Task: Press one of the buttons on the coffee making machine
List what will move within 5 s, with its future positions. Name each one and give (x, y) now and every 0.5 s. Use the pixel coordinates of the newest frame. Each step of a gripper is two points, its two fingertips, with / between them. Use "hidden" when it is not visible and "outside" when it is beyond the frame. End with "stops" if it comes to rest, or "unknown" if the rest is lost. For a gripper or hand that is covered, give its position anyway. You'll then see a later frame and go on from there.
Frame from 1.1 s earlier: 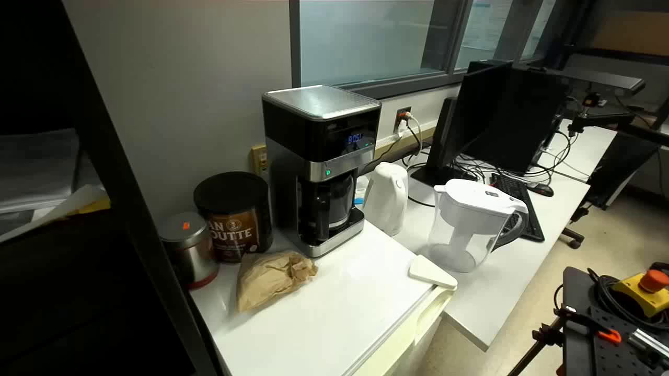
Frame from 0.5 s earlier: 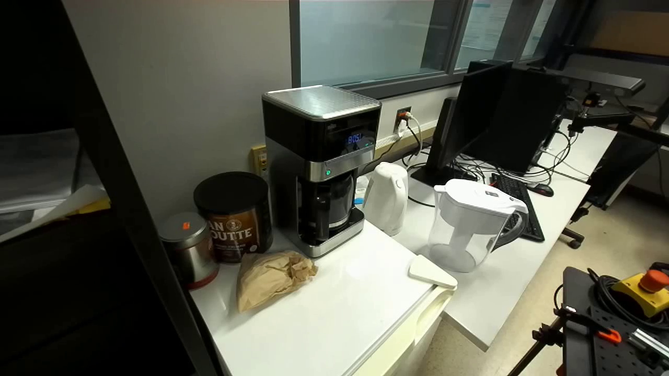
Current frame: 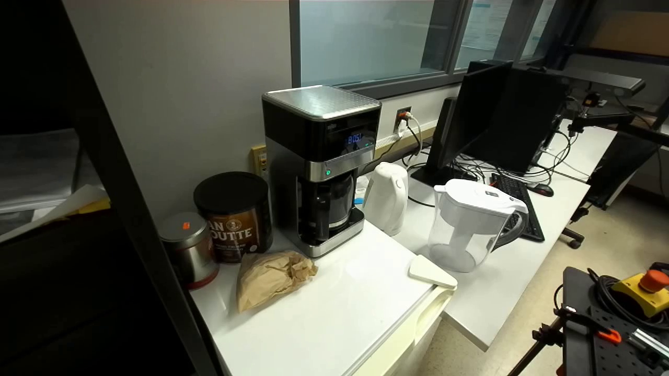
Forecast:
black robot gripper: outside (630, 145)/(628, 142) (562, 140)/(560, 137) (509, 136)/(508, 133) (473, 136)/(470, 133) (444, 142)/(442, 139) (416, 141)/(414, 138) (392, 144)/(390, 141) (379, 149)/(377, 146) (374, 151)/(371, 148) (372, 151)/(370, 148)

